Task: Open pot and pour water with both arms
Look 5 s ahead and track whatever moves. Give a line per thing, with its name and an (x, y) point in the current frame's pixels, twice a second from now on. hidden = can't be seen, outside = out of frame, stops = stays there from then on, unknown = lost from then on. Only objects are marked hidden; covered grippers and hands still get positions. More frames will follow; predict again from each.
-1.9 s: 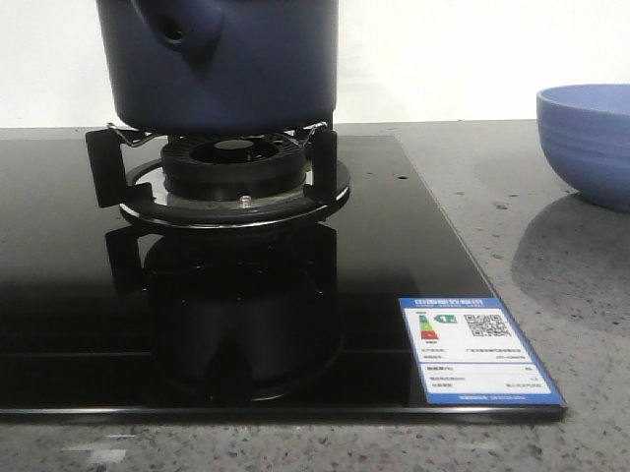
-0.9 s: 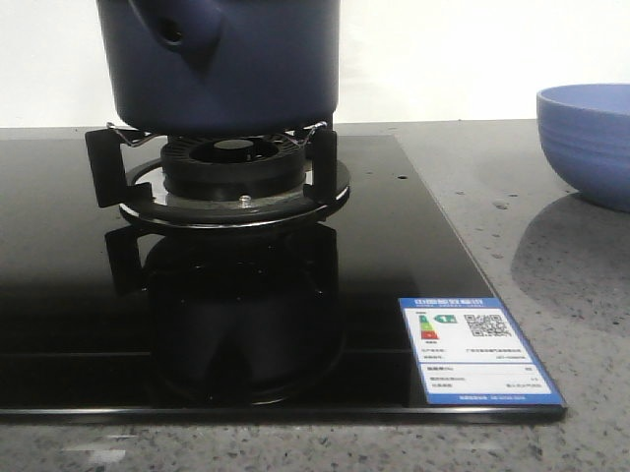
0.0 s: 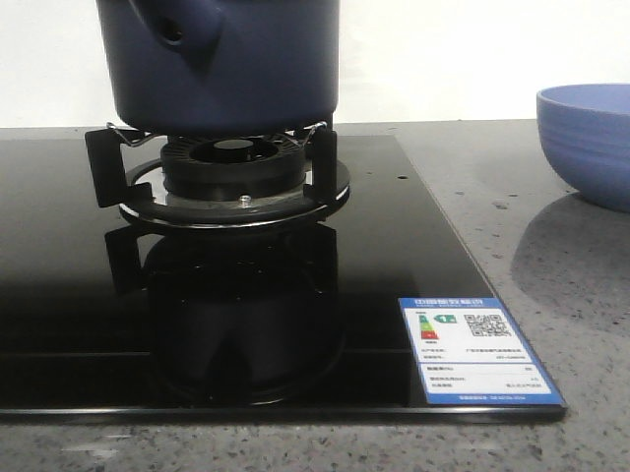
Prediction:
light blue bowl: (593, 144) (593, 144) (593, 144) (593, 144) (586, 143) (543, 16) hidden hidden hidden hidden hidden

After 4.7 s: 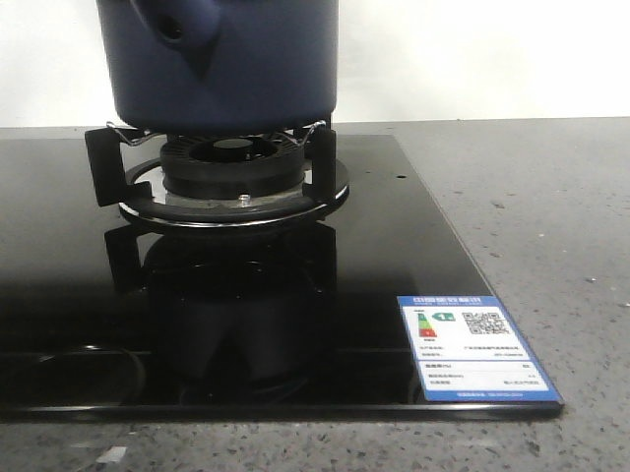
light blue bowl: hidden hidden hidden hidden hidden hidden hidden hidden (570, 70) (578, 140) (579, 151)

